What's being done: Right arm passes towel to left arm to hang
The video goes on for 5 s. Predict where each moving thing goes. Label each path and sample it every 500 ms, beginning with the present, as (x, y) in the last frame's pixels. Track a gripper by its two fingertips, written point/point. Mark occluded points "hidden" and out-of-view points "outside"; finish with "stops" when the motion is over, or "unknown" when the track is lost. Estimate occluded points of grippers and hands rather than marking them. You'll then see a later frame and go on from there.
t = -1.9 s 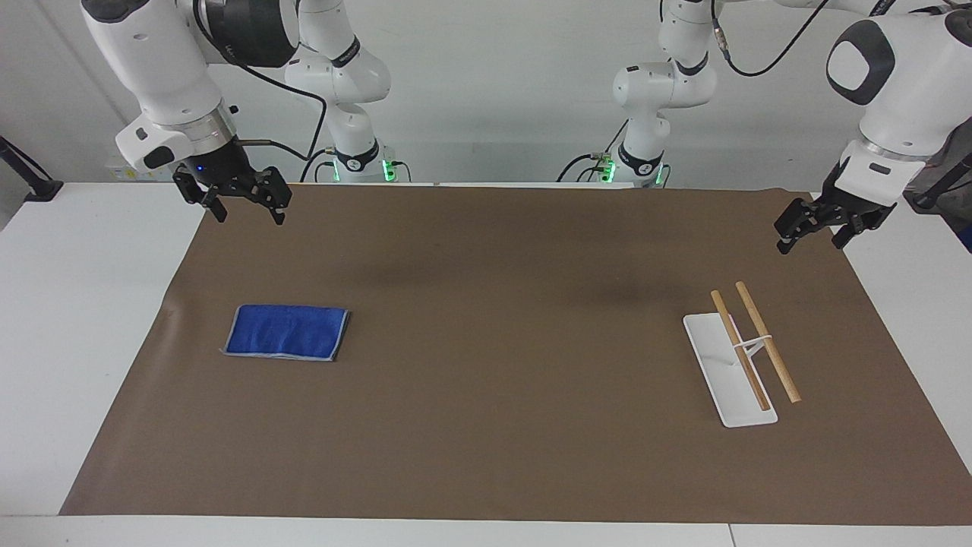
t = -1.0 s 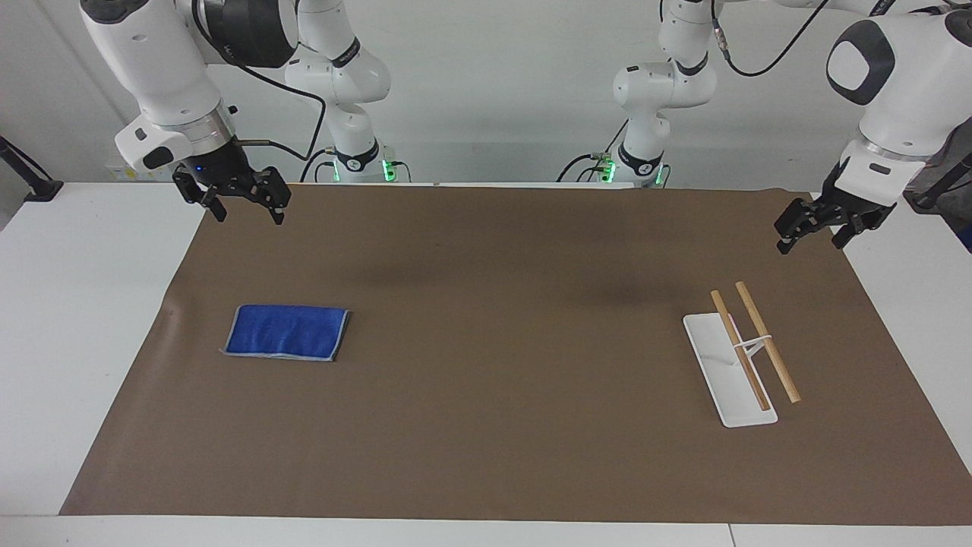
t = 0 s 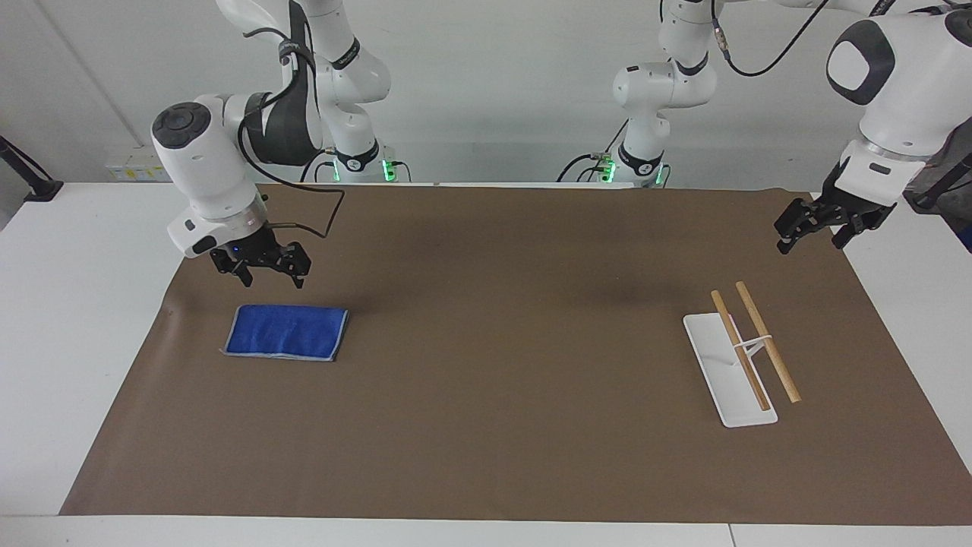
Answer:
blue towel: (287, 333) (287, 333) (287, 333) (287, 333) (287, 334) (289, 336) (323, 331) (386, 313) (451, 295) (523, 278) (539, 274)
robot's left gripper: (785, 250)/(836, 244) (785, 250)/(836, 244) (785, 250)/(836, 244) (785, 250)/(836, 244) (785, 250)/(836, 244) (785, 250)/(836, 244) (785, 250)/(836, 244) (785, 250)/(836, 244) (785, 250)/(836, 244) (785, 250)/(836, 244) (763, 248)/(813, 246)
robot's right gripper: (251, 284)/(299, 285) (254, 310)/(297, 313) (259, 322)/(300, 325) (263, 330)/(303, 333) (271, 333)/(300, 335) (286, 335)/(289, 336) (308, 326)/(311, 326) (372, 308)/(375, 308) (435, 286)/(438, 285) (508, 271)/(511, 270) (530, 263)/(532, 262)

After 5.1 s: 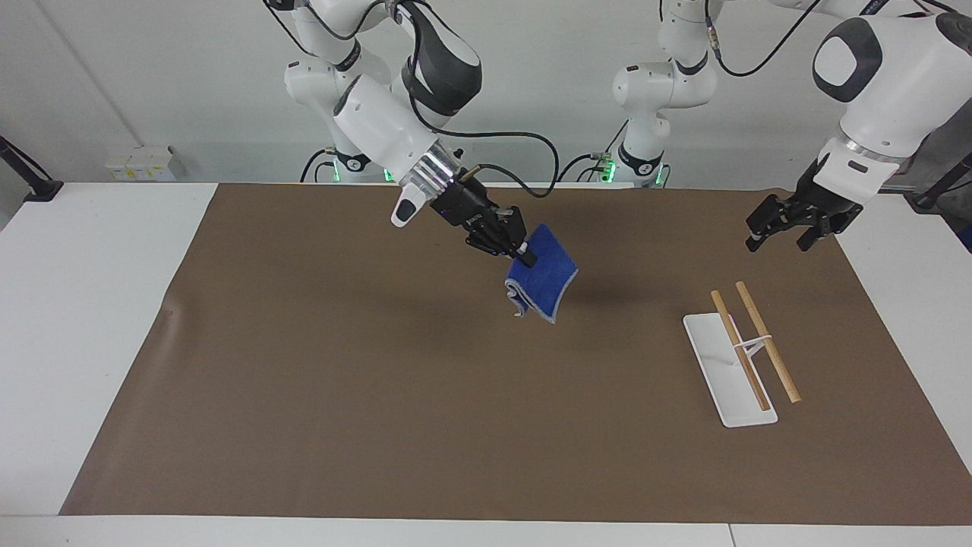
blue towel: (541, 273) (539, 273) (539, 273) (539, 273) (538, 273) (537, 273) (536, 276) (535, 284) (571, 307) (630, 337) (702, 353)
robot's left gripper: (752, 248)/(799, 246) (693, 256)/(723, 251) (627, 266)/(638, 255) (579, 278)/(580, 267) (572, 287)/(569, 275) (571, 288)/(566, 279) (563, 287)/(563, 286) (561, 288)/(561, 287) (581, 297)/(581, 297) (640, 334)/(640, 334) (743, 350)/(743, 350)
robot's right gripper: (530, 264)/(532, 263) (530, 265)/(532, 264) (529, 265)/(532, 264) (529, 265)/(532, 264) (529, 264)/(531, 264) (528, 264)/(531, 264) (528, 265)/(530, 264) (522, 267)/(531, 263) (484, 276)/(509, 268) (433, 284)/(472, 278) (388, 287)/(435, 284)

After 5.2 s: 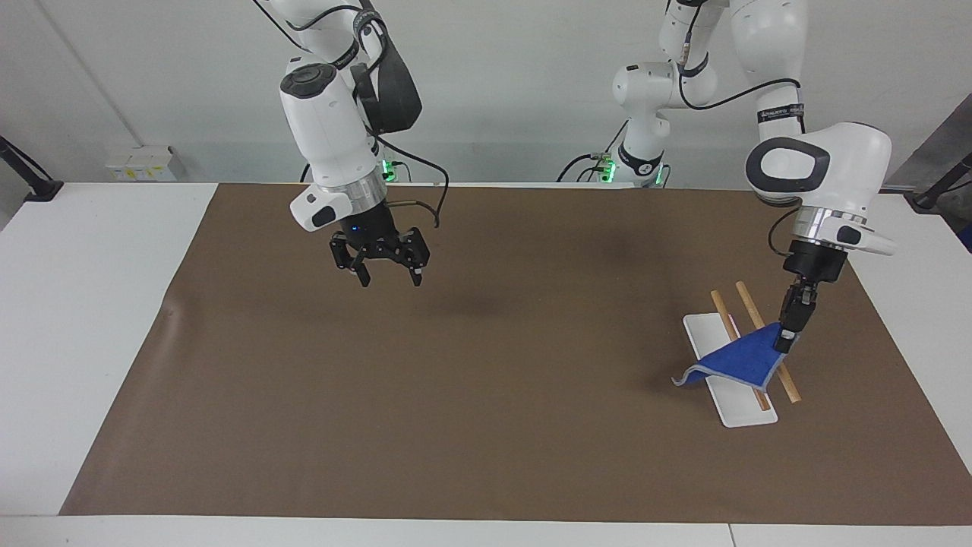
blue towel: (740, 359) (770, 360) (761, 360) (754, 358) stops
robot's left gripper: (784, 351)/(784, 350) (836, 345)/(836, 345) (816, 341)/(816, 341) (805, 336)/(805, 336) (797, 335)/(796, 334) (806, 338)/(798, 325) (814, 338)/(809, 325) (832, 295)/(849, 278) (787, 263)/(820, 249) (761, 250)/(799, 245) (764, 250)/(803, 245)
robot's right gripper: (369, 283)/(416, 282) (341, 275)/(390, 277) (280, 247)/(330, 252) (262, 226)/(312, 231) (263, 227)/(312, 231) (261, 227)/(310, 232) (258, 227)/(307, 232) (260, 227)/(309, 232) (255, 222)/(305, 226) stops

